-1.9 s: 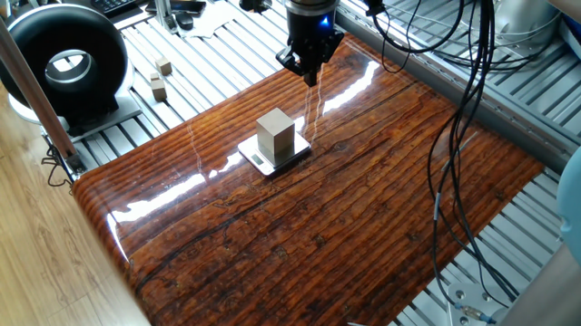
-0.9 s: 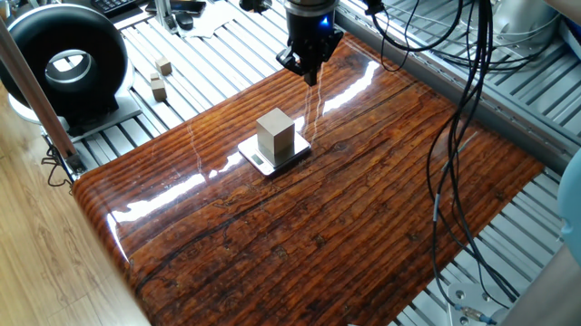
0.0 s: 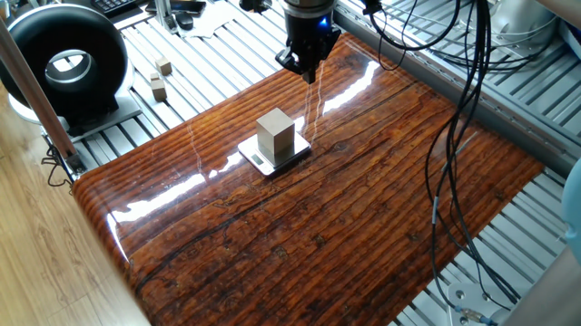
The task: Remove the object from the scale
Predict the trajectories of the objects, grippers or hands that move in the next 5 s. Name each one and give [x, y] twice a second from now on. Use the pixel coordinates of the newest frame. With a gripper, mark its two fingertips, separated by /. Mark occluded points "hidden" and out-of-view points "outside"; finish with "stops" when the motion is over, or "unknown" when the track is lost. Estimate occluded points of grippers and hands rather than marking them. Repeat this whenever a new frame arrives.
gripper: [309, 81]/[309, 81] [308, 82]/[309, 81] [308, 82]/[309, 81] [309, 82]/[309, 81] [306, 83]/[306, 82] [288, 99]/[288, 98] [286, 107]/[287, 107] [290, 110]/[291, 110] [272, 120]/[298, 107] [259, 122]/[288, 107] [259, 120]/[292, 102]

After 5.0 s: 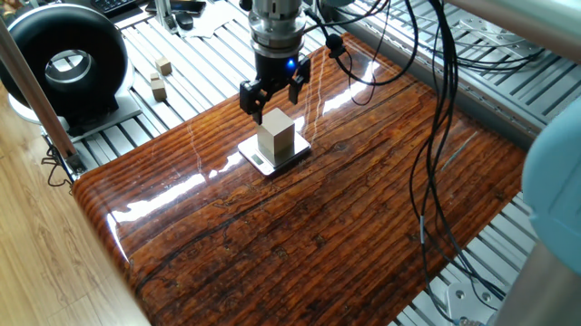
wooden cube: [276, 132] [276, 132] [276, 132] [276, 132] [276, 132] [276, 132] [275, 128] [267, 115] [260, 101] stops
gripper: [259, 120]/[292, 103] [261, 121]/[293, 102] [261, 127]/[290, 108] [262, 133]/[287, 116] [265, 134]/[286, 120] [268, 134]/[287, 123] [269, 130]/[286, 120] [261, 116]/[278, 106] [252, 103]/[269, 94] stops

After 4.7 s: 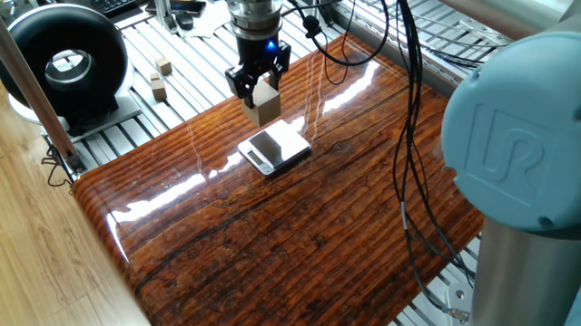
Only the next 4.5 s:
wooden cube: [261, 103] [259, 102] [252, 99] [247, 103] [246, 105] [247, 106] stops
gripper: [254, 105]/[270, 95] [252, 102]/[267, 93] [242, 100]/[258, 91] [237, 104]/[253, 94] [237, 107]/[254, 97] [238, 107]/[256, 96] [236, 108]/[258, 96] [235, 109]/[259, 94] [236, 105]/[259, 91] [251, 89]/[252, 88]

